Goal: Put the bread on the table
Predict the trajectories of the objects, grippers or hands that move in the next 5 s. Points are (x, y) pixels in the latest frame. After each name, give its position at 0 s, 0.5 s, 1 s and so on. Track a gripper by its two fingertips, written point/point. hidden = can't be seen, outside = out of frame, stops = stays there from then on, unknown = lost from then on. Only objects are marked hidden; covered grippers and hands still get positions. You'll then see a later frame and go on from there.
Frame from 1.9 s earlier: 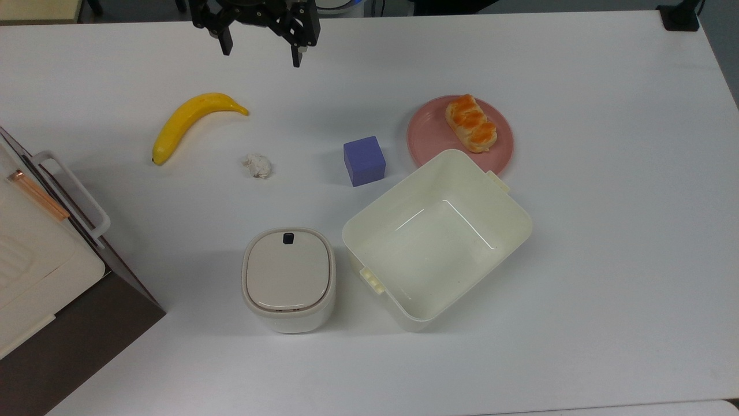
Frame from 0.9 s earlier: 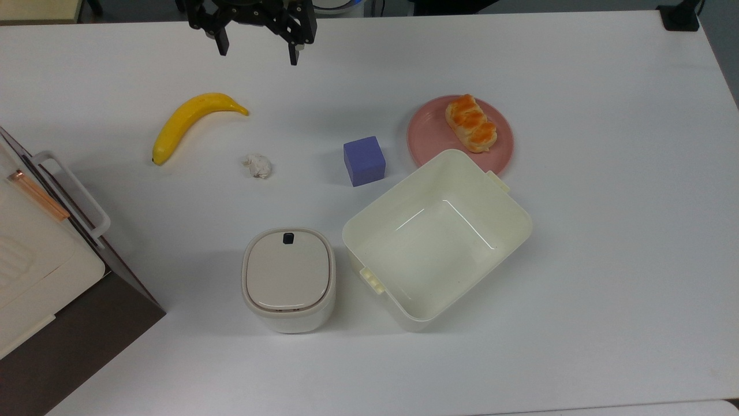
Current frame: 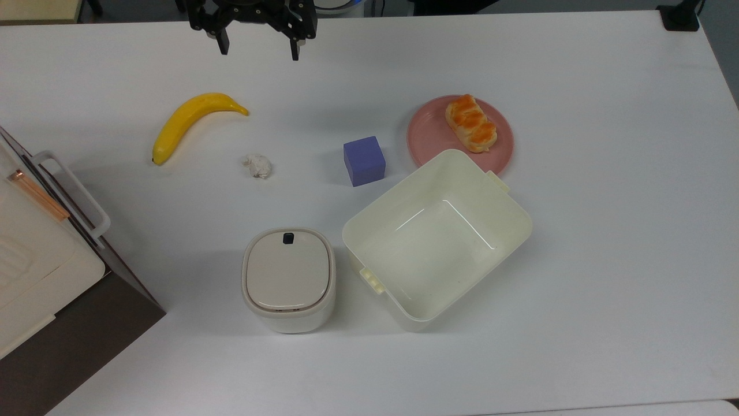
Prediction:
gripper: (228, 49)/(293, 53) (232, 47)/(297, 50) (238, 46)/(302, 49) (246, 48)/(309, 46) (307, 56)/(362, 49) (368, 71)/(418, 71) (394, 84)/(439, 95) (425, 83)/(467, 86) (448, 93)/(491, 88) (454, 117)/(496, 110) (457, 126)/(482, 122)

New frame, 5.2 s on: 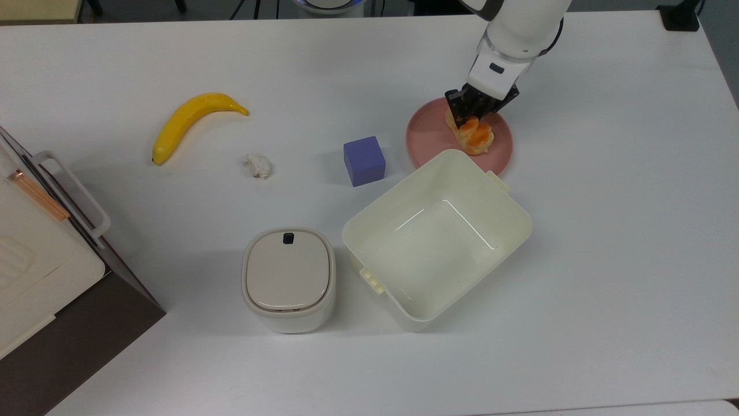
golden bread roll: (469, 127) (445, 86) (382, 77) (293, 88) (261, 95) (285, 117) (290, 119) stops
gripper: (461, 127)/(473, 125) (443, 80)/(448, 78) (377, 80)/(381, 77) (280, 92)/(284, 89) (253, 98)/(258, 96) (277, 120)/(282, 118) (271, 124)/(293, 115) (263, 127)/(302, 106) (243, 105)/(290, 85) (214, 69)/(272, 51) (189, 57)/(254, 58)

